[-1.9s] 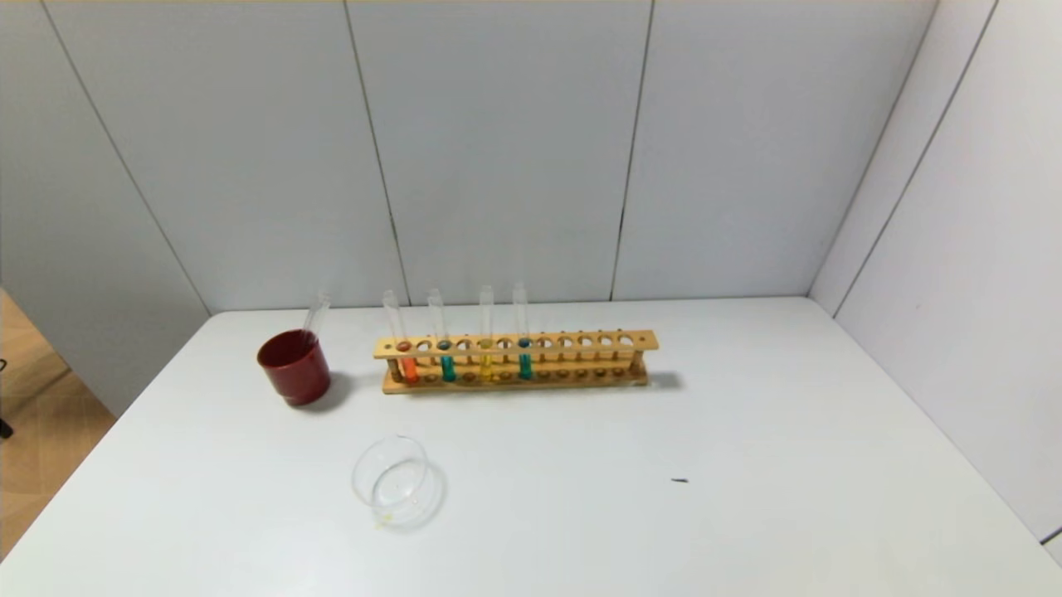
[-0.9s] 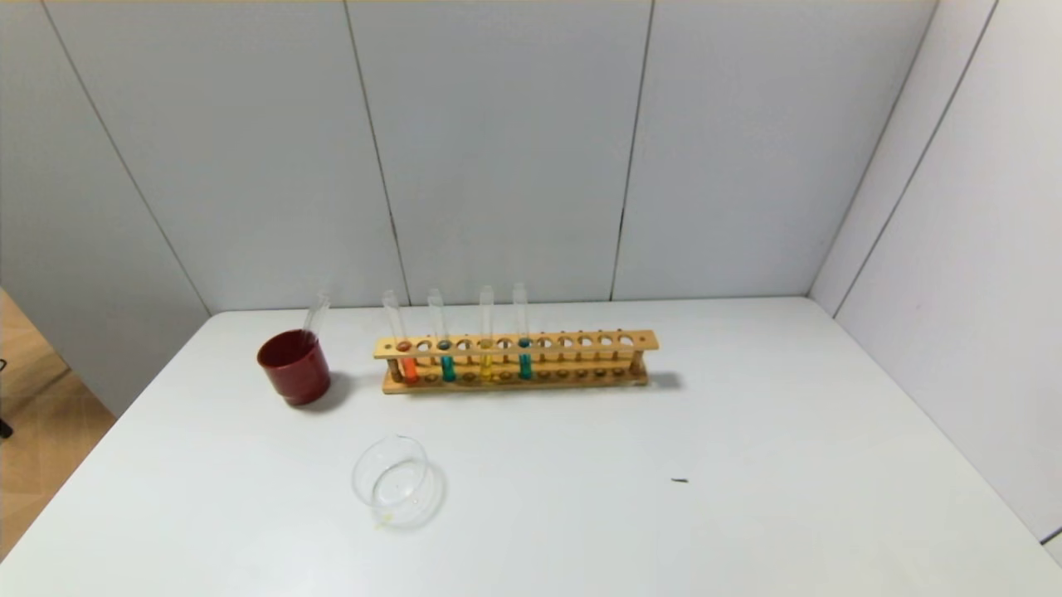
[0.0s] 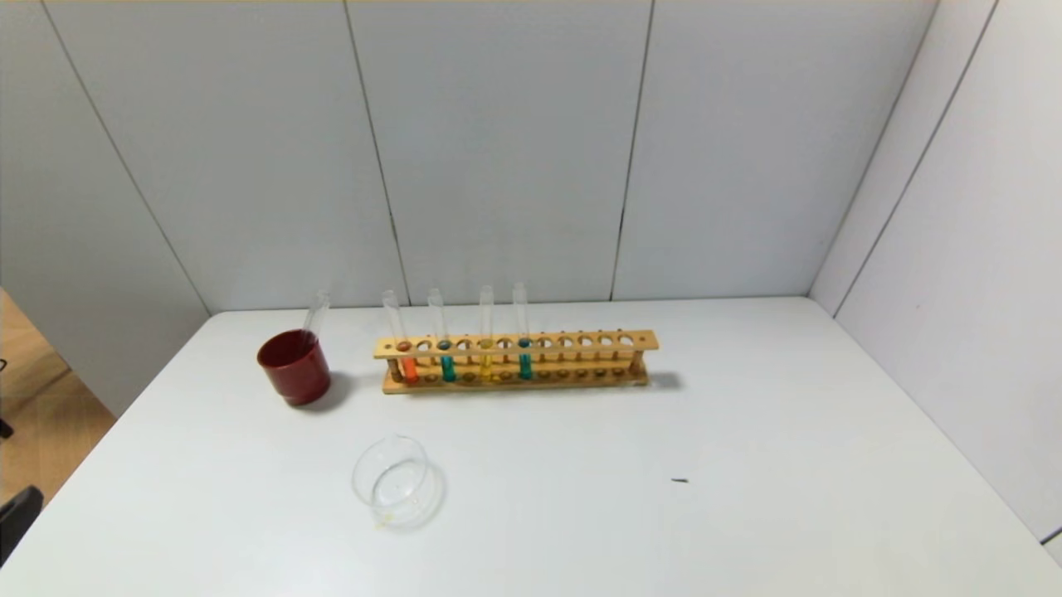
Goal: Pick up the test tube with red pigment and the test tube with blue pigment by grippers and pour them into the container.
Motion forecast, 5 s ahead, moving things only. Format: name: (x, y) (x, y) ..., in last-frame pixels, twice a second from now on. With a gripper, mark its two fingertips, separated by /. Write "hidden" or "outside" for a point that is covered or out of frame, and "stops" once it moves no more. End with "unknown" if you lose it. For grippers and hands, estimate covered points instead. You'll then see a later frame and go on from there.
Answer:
robot's left gripper: outside/(17, 487) (49, 325)/(164, 332) (191, 282)/(281, 286) (293, 281)/(367, 290) (339, 311)/(408, 322) (347, 311)/(416, 322) (354, 310)/(421, 320) (353, 297)/(419, 306) stops

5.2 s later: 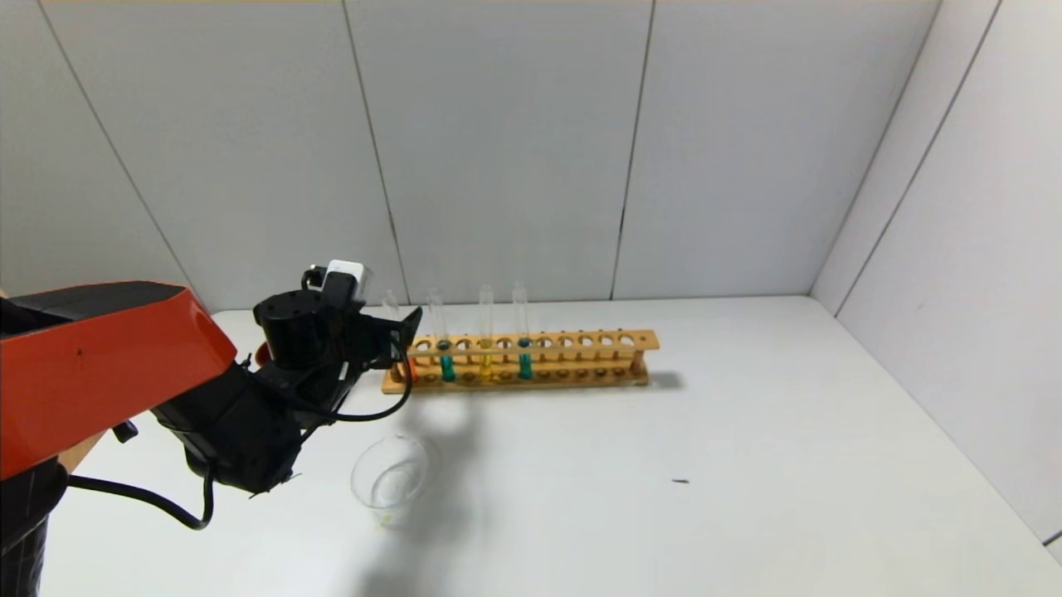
test tube with red pigment: (400, 337) (398, 336) (398, 335) (394, 326) (390, 317) (371, 296) (358, 280) (338, 285) (314, 330) (291, 384) (283, 437)
robot's left gripper: (364, 299)/(417, 306) (386, 303)/(397, 304) (385, 302)/(395, 303) (382, 297)/(393, 299) (375, 281)/(386, 282) (366, 255)/(377, 257) (359, 235)/(371, 236) (338, 237)/(351, 239) (315, 284)/(329, 288) (302, 334)/(316, 340) (305, 382)/(317, 390)

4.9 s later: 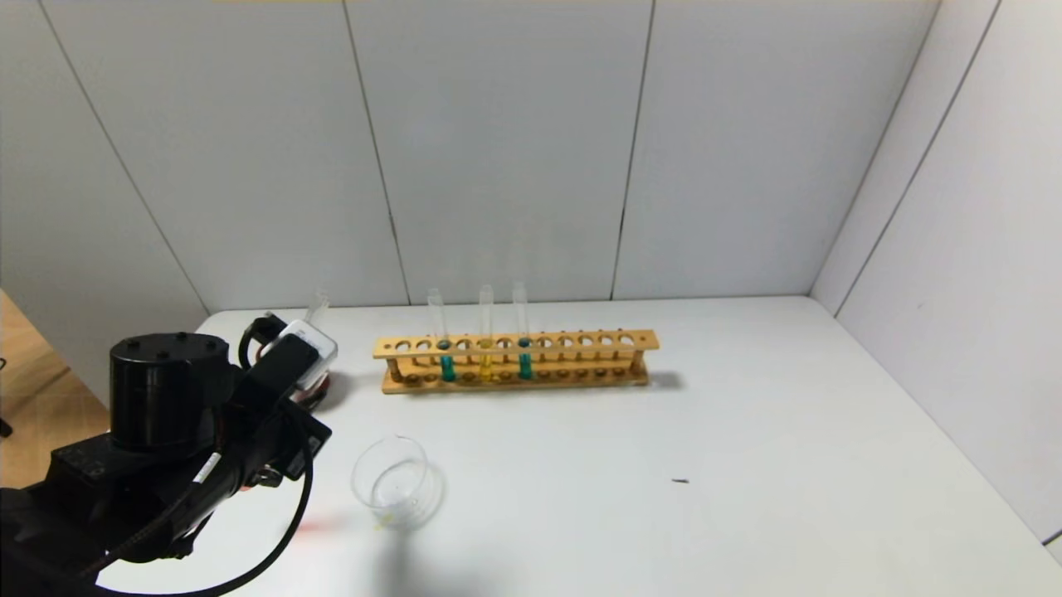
test tube with red pigment: (284, 433) (279, 464) (279, 484) (280, 492) (279, 497) (281, 503) (283, 502) (281, 495) (276, 485) (270, 480) (266, 475)
robot's left gripper: (305, 377)/(317, 384) (313, 421)/(323, 430) (327, 439)/(335, 450) (341, 453)/(348, 465) (339, 464)/(346, 476) (332, 466)/(337, 479) (331, 461)/(337, 473) (328, 462)/(332, 475) (323, 450)/(327, 463) stops

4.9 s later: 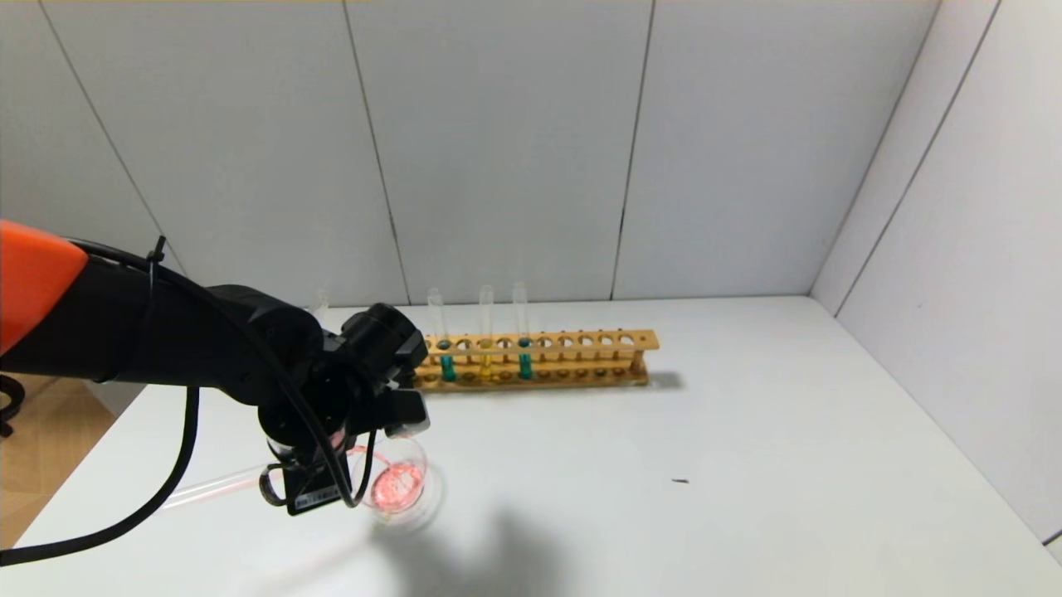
test tube with red pigment: (265, 476) (270, 472) (275, 468) (282, 471) (287, 473) (284, 469) (291, 466) (302, 463) (301, 450) (266, 435) (267, 378)
robot's left gripper: (321, 445)/(323, 458) (326, 445)/(328, 460) (332, 445)/(333, 459) (346, 445)/(346, 459) (340, 458)/(338, 473) (338, 449)/(338, 463) (335, 458)/(334, 472) (347, 446)/(347, 461) (353, 427)/(357, 440) (313, 391)/(323, 402) (289, 316)/(302, 322)

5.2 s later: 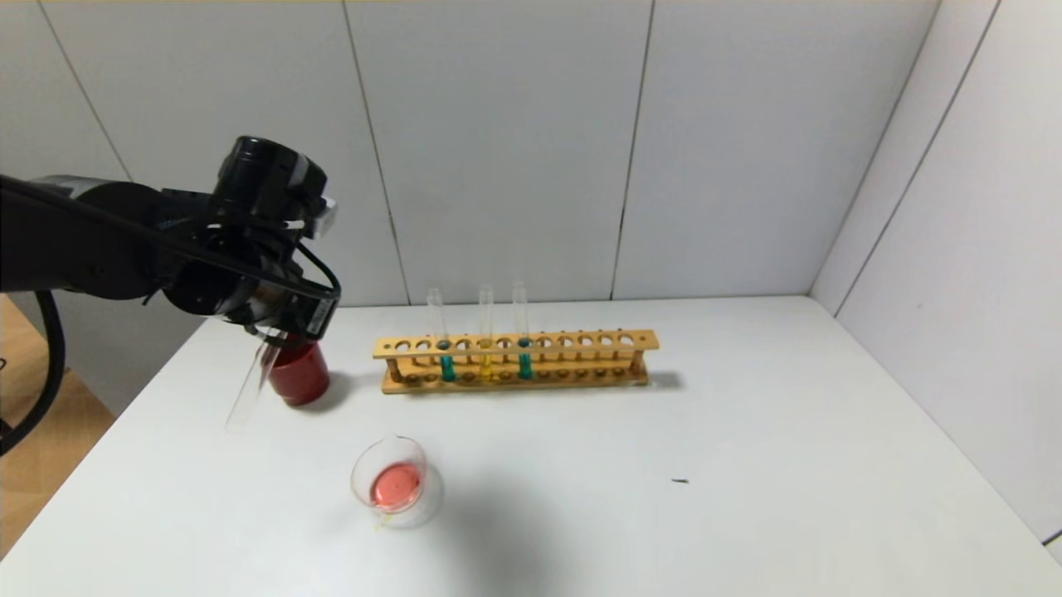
test tube with red pigment: (267, 355) (254, 307) (259, 289) (271, 299) (283, 322) (286, 334) (289, 335) (287, 333) (287, 333) (287, 333) hidden
robot's left gripper: (286, 290)/(300, 295) (261, 245)/(275, 247) (259, 239)/(271, 240) (270, 251)/(282, 252) (282, 266)/(293, 266) (281, 287)/(299, 288) (256, 277)/(319, 282) (233, 246)/(312, 252) (228, 216)/(317, 227) (283, 240)/(378, 257) (323, 289)/(413, 291)

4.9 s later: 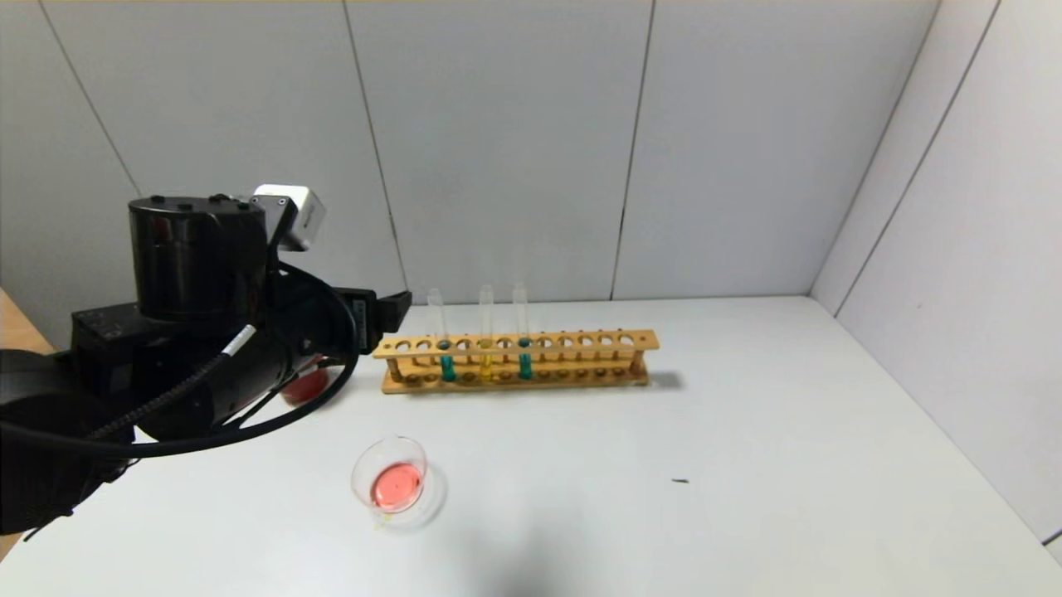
test tube with blue pigment: (441, 337) (441, 337) (441, 337) (441, 337) (441, 337) (441, 337) (441, 337) (441, 337) (441, 337) (441, 328) (440, 315)
robot's left gripper: (313, 284)/(405, 288) (356, 297)/(439, 299) (389, 314)/(465, 317) (405, 318)/(476, 320) (407, 311)/(475, 312) (402, 308)/(469, 308) (404, 305)/(471, 305) (413, 307)/(466, 307) (434, 310)/(445, 310) (434, 312)/(444, 312) (440, 303)/(450, 304)

